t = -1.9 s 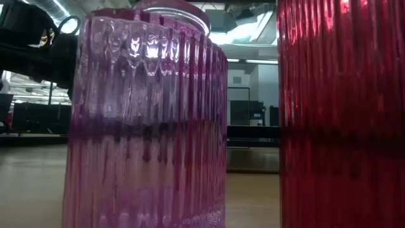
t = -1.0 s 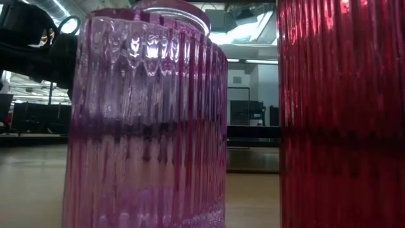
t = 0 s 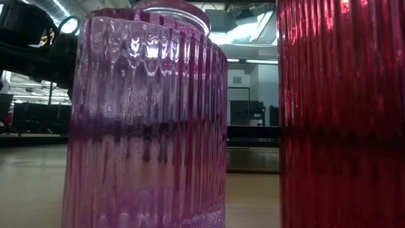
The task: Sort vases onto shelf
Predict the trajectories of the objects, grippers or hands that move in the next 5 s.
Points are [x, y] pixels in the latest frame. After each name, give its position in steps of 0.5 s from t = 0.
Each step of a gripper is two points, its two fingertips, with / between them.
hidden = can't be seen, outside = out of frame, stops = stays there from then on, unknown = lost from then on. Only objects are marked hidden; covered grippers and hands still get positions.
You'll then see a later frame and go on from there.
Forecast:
left gripper: [95, 108]/[85, 108] [95, 108]/[85, 108] [95, 108]/[85, 108] [93, 109]/[83, 109] [95, 88]/[84, 88] outside outside outside outside outside outside

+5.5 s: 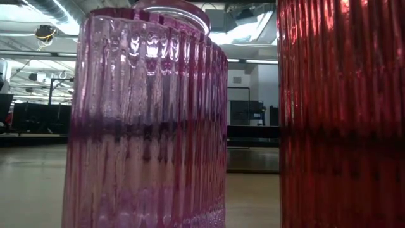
clear glass vase: hidden hidden hidden hidden hidden hidden [277, 40] [250, 47] [228, 53] hidden hidden
right gripper: outside outside outside outside outside outside outside outside [228, 33]/[234, 41] [214, 52]/[221, 58] [207, 68]/[214, 73]

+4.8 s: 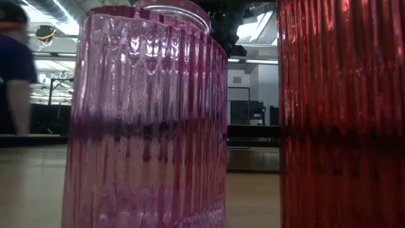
right gripper: [206, 63]/[213, 68] [209, 72]/[217, 76] [213, 77]/[221, 80] [214, 78]/[221, 81] [214, 78]/[221, 81] [213, 78]/[223, 81] [212, 77]/[225, 82] [216, 67]/[227, 72] [220, 55]/[229, 60] [224, 32]/[233, 38] outside

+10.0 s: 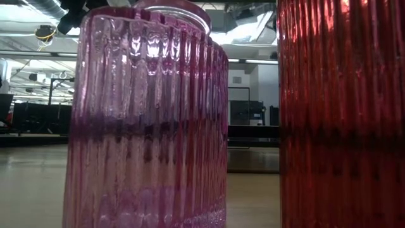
small lavender glass vase: hidden hidden [240, 80] [234, 84] [222, 91] [219, 100] [219, 103] stops
right gripper: outside outside [234, 56]/[247, 56] [227, 60]/[240, 61] [215, 68]/[227, 70] [212, 76]/[224, 78] [212, 79]/[224, 81] [213, 79]/[225, 81] [210, 76]/[226, 79] [210, 44]/[222, 53] outside

